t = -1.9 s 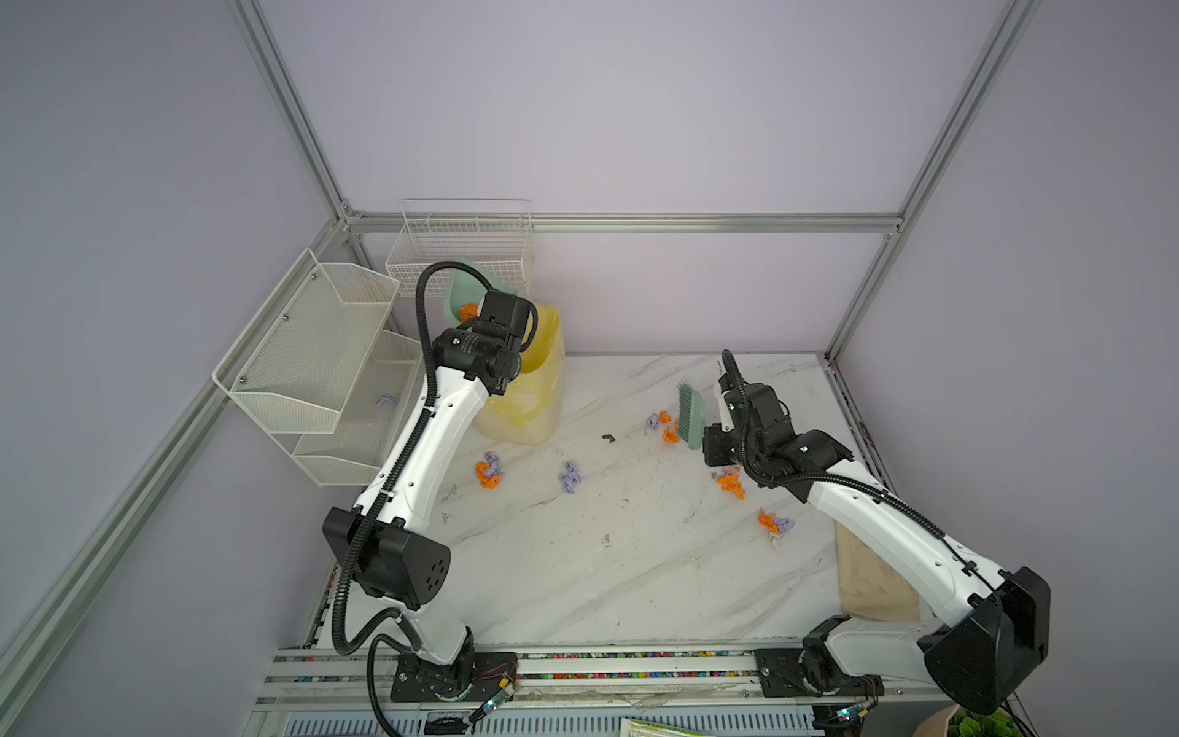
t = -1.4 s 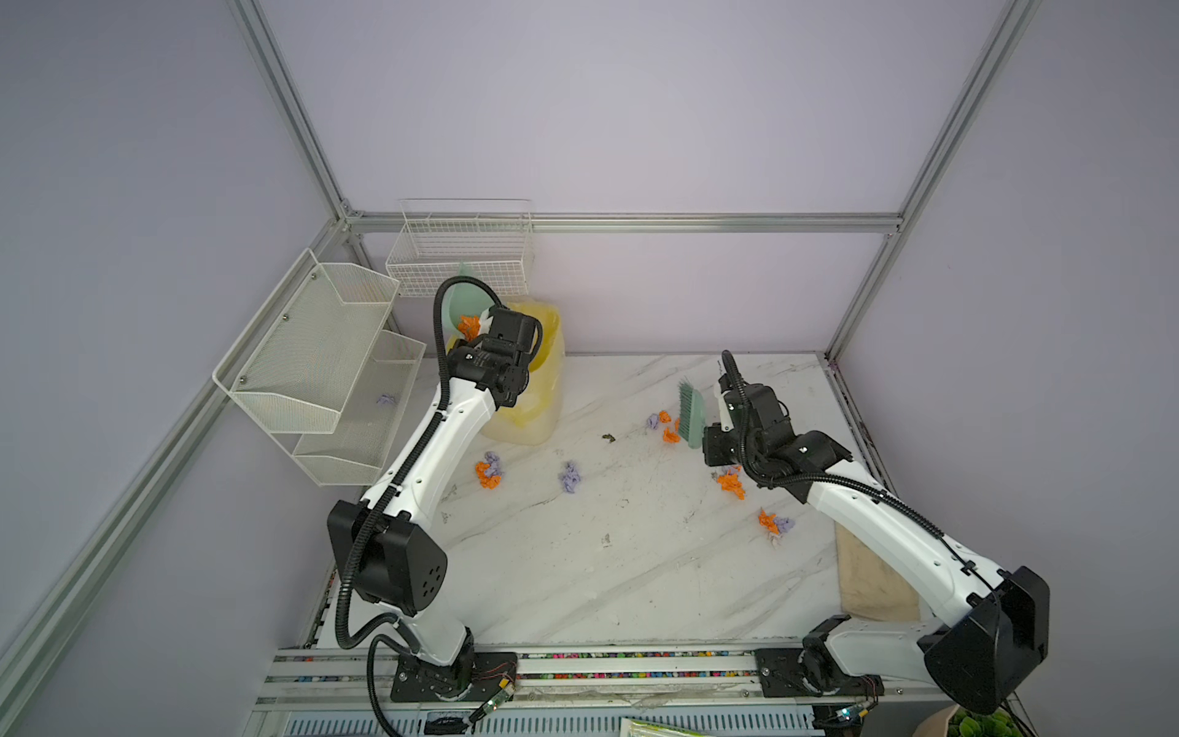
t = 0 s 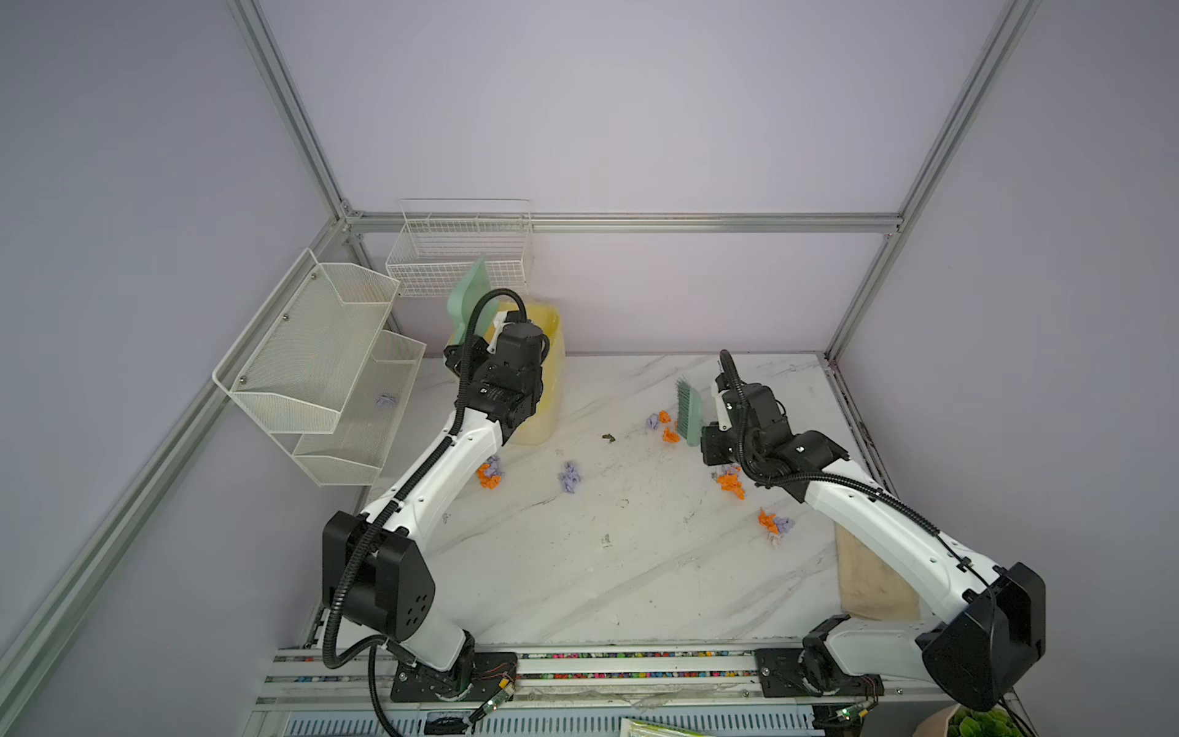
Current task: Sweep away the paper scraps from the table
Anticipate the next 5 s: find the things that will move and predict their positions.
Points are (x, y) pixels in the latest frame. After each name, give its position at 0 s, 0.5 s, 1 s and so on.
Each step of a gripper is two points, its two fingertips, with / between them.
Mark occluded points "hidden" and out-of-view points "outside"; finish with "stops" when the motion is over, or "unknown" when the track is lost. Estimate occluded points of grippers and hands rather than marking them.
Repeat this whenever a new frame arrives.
green dustpan: (473, 302) (495, 307) (544, 342) (610, 383) (652, 444) (667, 485) (670, 515) (672, 538) (677, 552) (683, 552) (687, 554)
green hand brush: (691, 416) (690, 416) (695, 415) (709, 415) (756, 433) (778, 468) (784, 496) (781, 511) (774, 517) (763, 521) (741, 522)
orange paper scrap: (768, 521) (768, 521) (768, 521) (768, 521) (768, 521) (768, 521) (763, 521) (757, 522) (750, 523) (738, 523) (719, 521)
purple paper scrap: (783, 525) (783, 525) (783, 525) (783, 525) (783, 525) (783, 525) (779, 526) (773, 529) (764, 532) (750, 535) (726, 537)
left gripper: (488, 328)/(494, 337) (503, 335)/(511, 341) (537, 367)/(547, 372) (582, 409)/(591, 415) (618, 468)/(626, 475) (632, 507)/(639, 515) (635, 532)/(642, 540) (637, 550)/(645, 558) (641, 560)/(648, 567) stops
right gripper: (700, 440)/(709, 437) (700, 440)/(709, 436) (703, 438)/(712, 434) (711, 437)/(720, 433) (753, 454)/(762, 450) (773, 481)/(782, 477) (777, 499)/(786, 496) (774, 507)/(783, 506) (767, 512)/(776, 510) (757, 515)/(766, 513) (736, 515)/(746, 513)

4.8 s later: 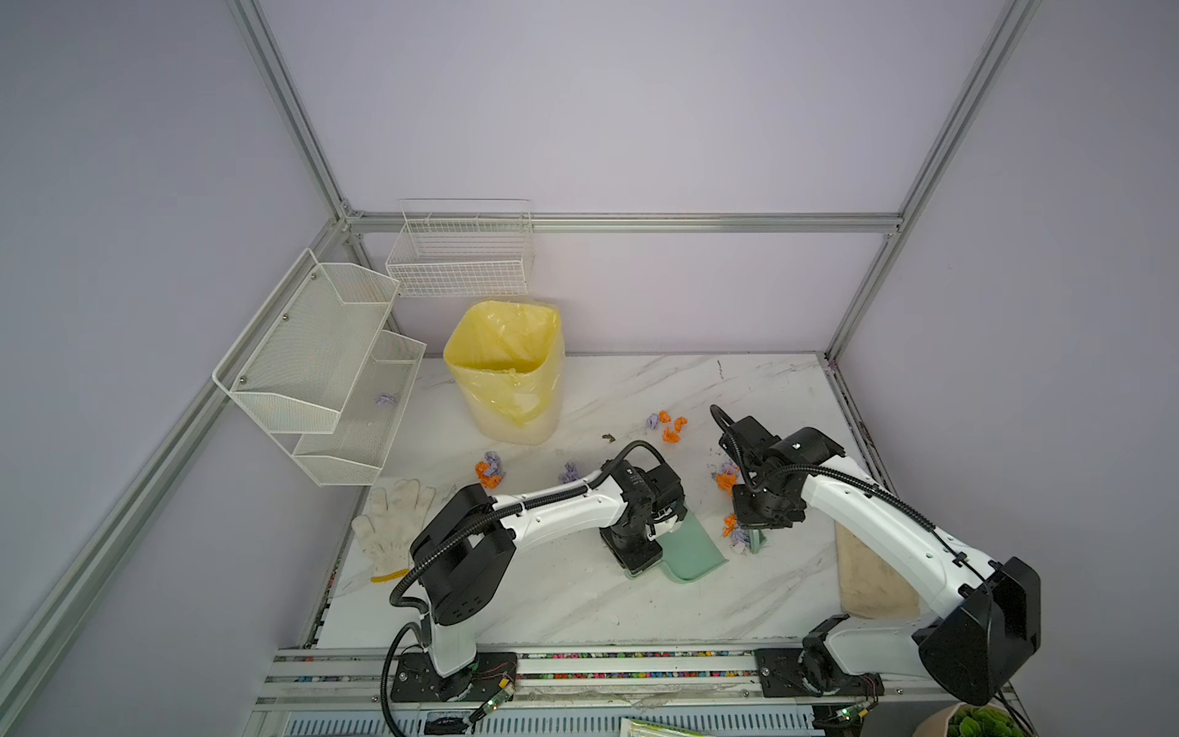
green hand brush: (753, 523) (718, 523) (697, 522) (707, 508) (729, 503) (732, 502) (718, 489) (704, 475) (688, 472) (676, 482) (679, 489)
orange paper scrap: (730, 523) (702, 522) (689, 525) hidden (692, 515) (690, 512) (689, 511) (688, 511) (689, 510) (689, 517) (686, 524)
purple paper scrap: (739, 536) (705, 544) (680, 553) (669, 556) (668, 554) (667, 551) (668, 550) (668, 549) (666, 548) stops
right gripper: (748, 516)/(757, 514) (715, 517)/(724, 514) (698, 517)/(707, 513) (709, 509)/(719, 506) (727, 506)/(737, 505) (727, 505)/(736, 503) (713, 493)/(723, 490) (700, 482)/(709, 478) (685, 480)/(694, 476) (678, 489)/(687, 485) (684, 496)/(693, 492)

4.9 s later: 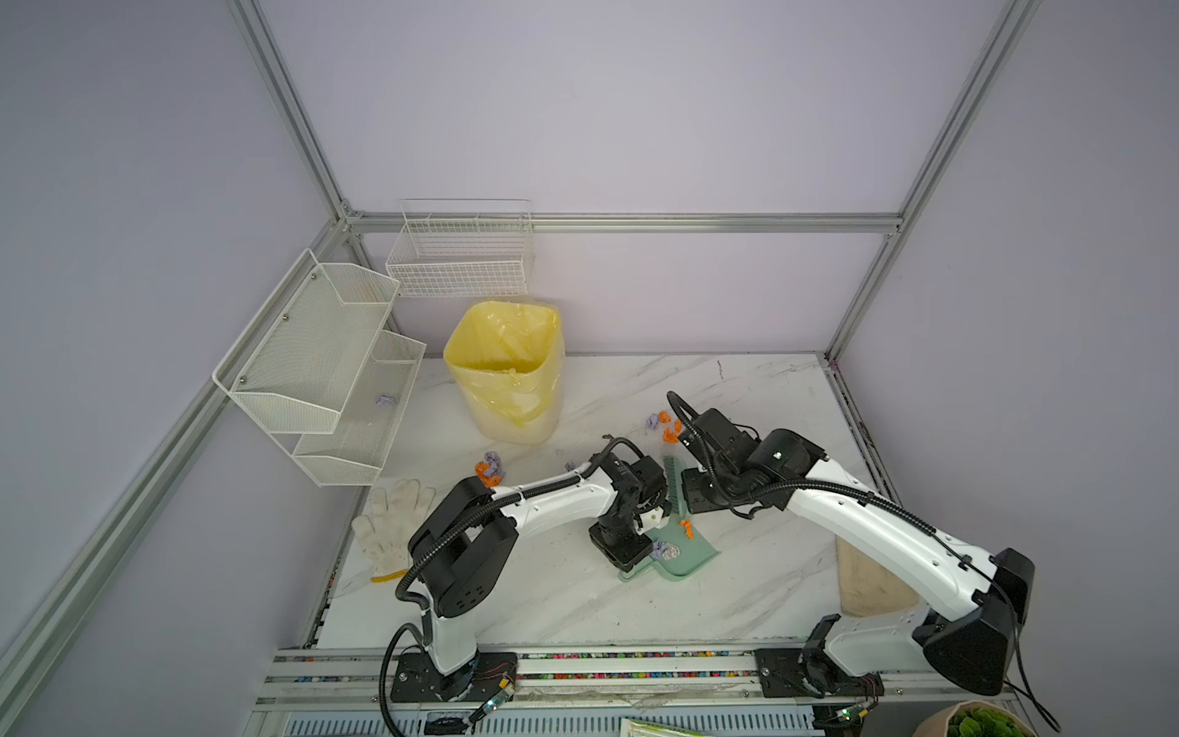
green dustpan: (676, 549) (667, 547) (656, 556) (657, 551) (659, 537) (658, 510) (663, 474) (648, 411) (604, 361) (545, 317) (498, 298)
green hand brush: (674, 490) (693, 485) (700, 488) (668, 503) (680, 484) (698, 462) (709, 457) (712, 432) (707, 421) (698, 418) (697, 418)
orange paper scrap: (685, 527) (687, 518) (687, 514) (657, 534) (647, 534) (643, 510) (652, 472) (641, 414) (602, 367) (550, 325) hidden
purple paper scrap: (661, 549) (650, 547) (641, 558) (641, 552) (638, 541) (636, 516) (641, 477) (631, 422) hidden hidden hidden
left gripper: (641, 556)/(648, 564) (630, 560)/(637, 567) (621, 567)/(628, 575) (622, 565)/(630, 572) (624, 554)/(631, 561) (623, 529)/(630, 536) (632, 490)/(639, 497) (617, 431)/(625, 438) (577, 386)/(587, 392) (524, 348)/(535, 352) (489, 331)/(500, 335)
right gripper: (680, 496)/(689, 492) (695, 496)/(704, 492) (696, 496)/(706, 492) (670, 507)/(679, 502) (688, 499)/(697, 495) (704, 486)/(713, 483) (706, 477)/(715, 474) (708, 452)/(718, 449) (705, 442)/(714, 439) stops

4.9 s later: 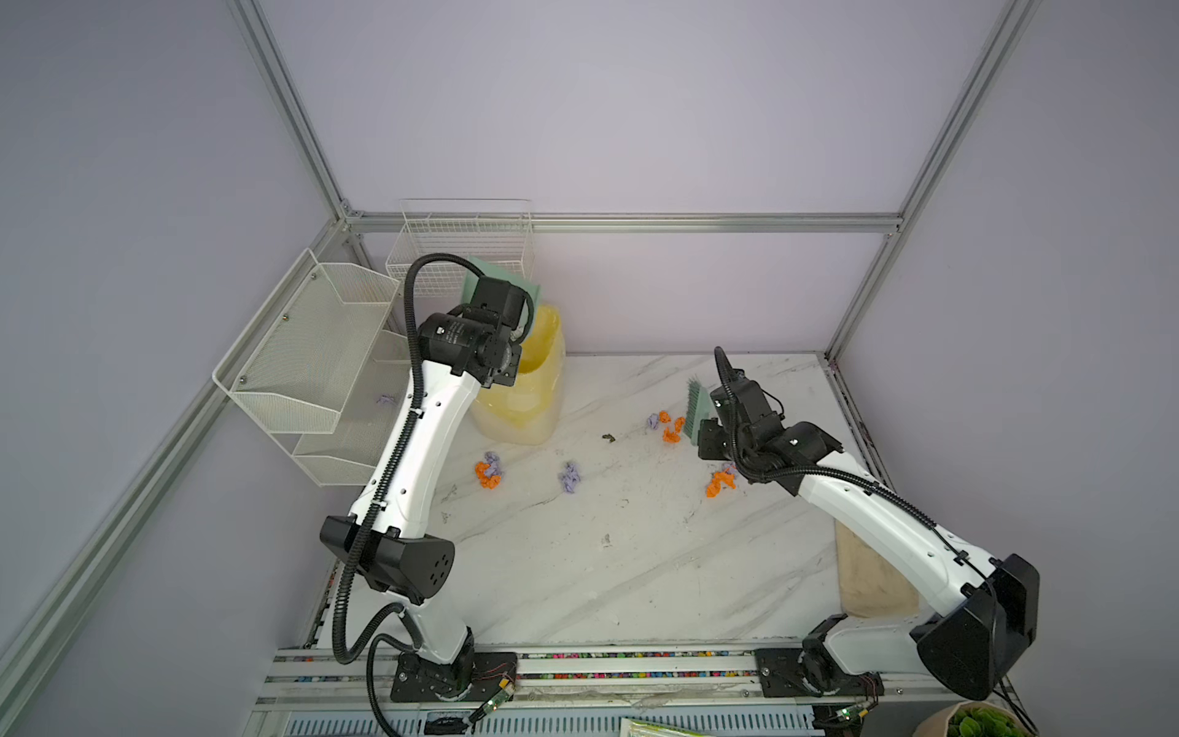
green dustpan: (501, 297) (485, 304) (473, 311) (472, 309) (467, 300) (480, 314) (487, 317) (499, 318) (519, 369) (537, 428) (552, 482)
green hand brush: (696, 416) (701, 423) (704, 427) (696, 426) (690, 429) (686, 431) (681, 433) (678, 429) (676, 413) (667, 400) (648, 395)
left gripper: (490, 332)/(501, 335) (485, 329)/(495, 334) (484, 328)/(492, 336) (489, 331)/(494, 340) (483, 327)/(489, 336) (492, 334)/(497, 343) (500, 338)/(507, 346) (504, 346)/(513, 352) (507, 404)/(517, 408) (514, 465)/(525, 469) (526, 514)/(537, 518)
right gripper: (700, 440)/(709, 437) (705, 446)/(714, 443) (708, 451)/(717, 447) (702, 450)/(711, 447) (699, 451)/(708, 448) (695, 453)/(704, 449) (690, 453)/(699, 450) (687, 449)/(697, 445) (687, 436)/(696, 431) (682, 425)/(690, 419) (668, 421)/(676, 413)

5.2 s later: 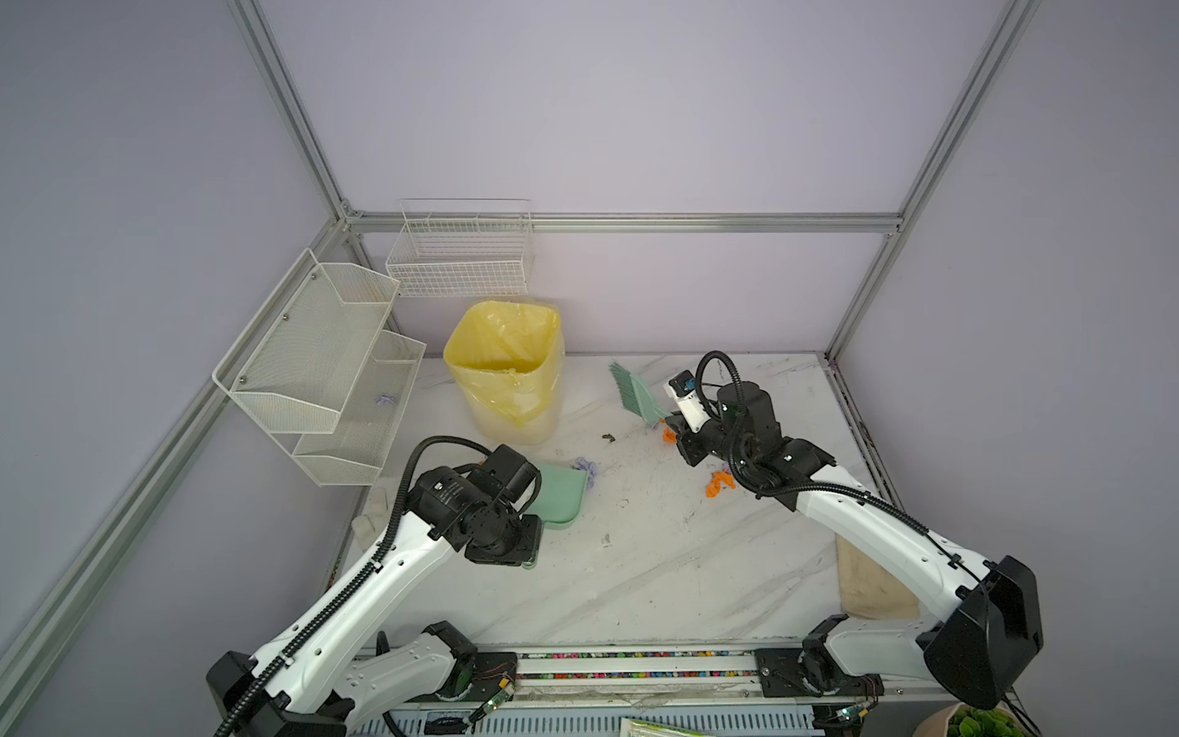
green dustpan: (556, 496) (566, 516) (573, 529) (577, 532) (582, 530) (583, 523) (581, 513) stops
green hand brush: (639, 396) (630, 405) (617, 420) (611, 429) (603, 428) (596, 437) (587, 456) (584, 475) stops
purple paper scrap: (582, 474) (582, 474) (582, 474) (582, 474) (582, 474) (582, 474) (582, 482) (577, 503) stops
left gripper: (531, 527)/(542, 531) (543, 544)/(554, 547) (551, 555)/(562, 558) (555, 556)/(566, 560) (560, 554)/(571, 557) (562, 546)/(573, 549) (561, 537)/(572, 540) stops
right gripper: (661, 422)/(669, 415) (654, 429)/(661, 422) (641, 439)/(648, 431) (635, 446)/(643, 438) (627, 445)/(634, 438) (620, 452)/(627, 445) (613, 468)/(621, 461) (610, 486)/(617, 479) stops

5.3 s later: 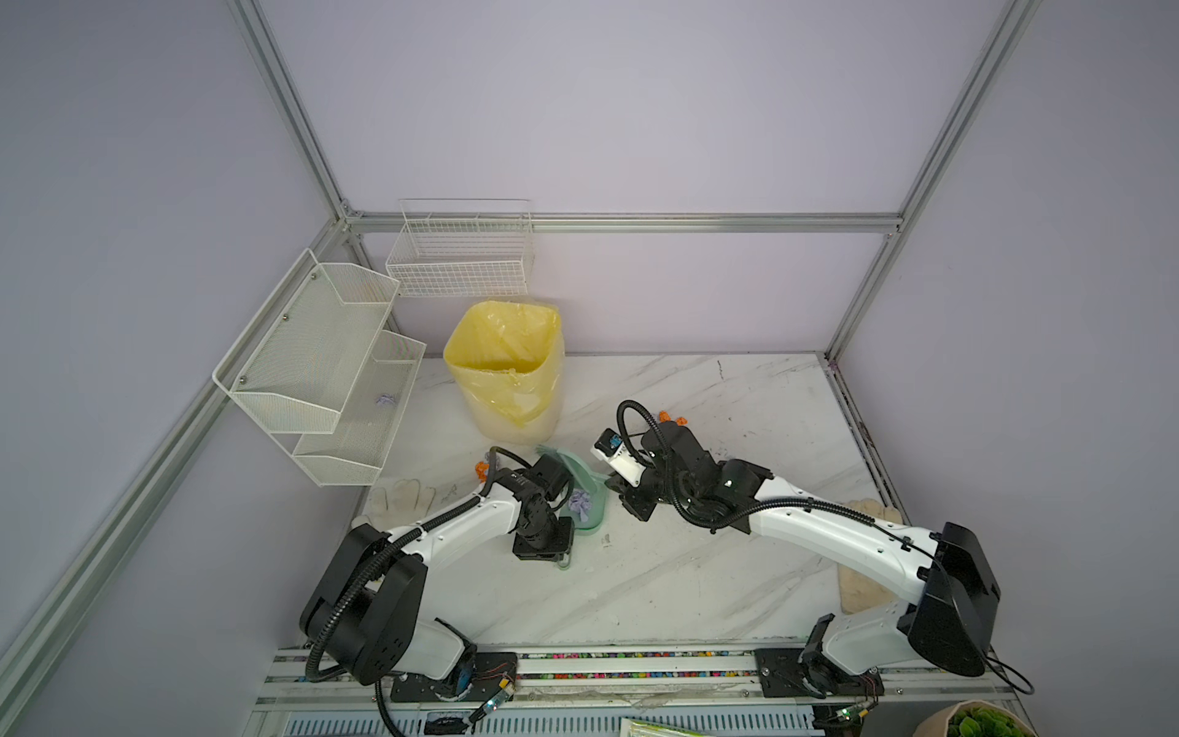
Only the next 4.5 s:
green dustpan: (582, 507) (585, 491) (588, 463) (588, 416) (575, 364) (544, 324) (493, 301) (475, 305) stops
green hand brush: (577, 474) (599, 440) (636, 429) (651, 425) (653, 429) (658, 431) (661, 433) stops
purple paper scrap: (578, 501) (582, 486) (587, 459) (593, 414) (584, 367) (556, 327) (512, 312) hidden hidden hidden
left gripper: (562, 531)/(573, 534) (564, 515)/(575, 518) (566, 488)/(577, 492) (566, 445)/(577, 449) (552, 397)/(563, 401) (523, 359)/(534, 363) (481, 338)/(493, 342) (477, 333)/(486, 338) (483, 328)/(490, 336) (487, 330)/(494, 339)
right gripper: (604, 486)/(612, 479) (620, 461)/(628, 454) (651, 450)/(659, 443) (665, 446)/(674, 440) (667, 449)/(676, 444) (671, 452)/(680, 446) (676, 455)/(685, 449) stops

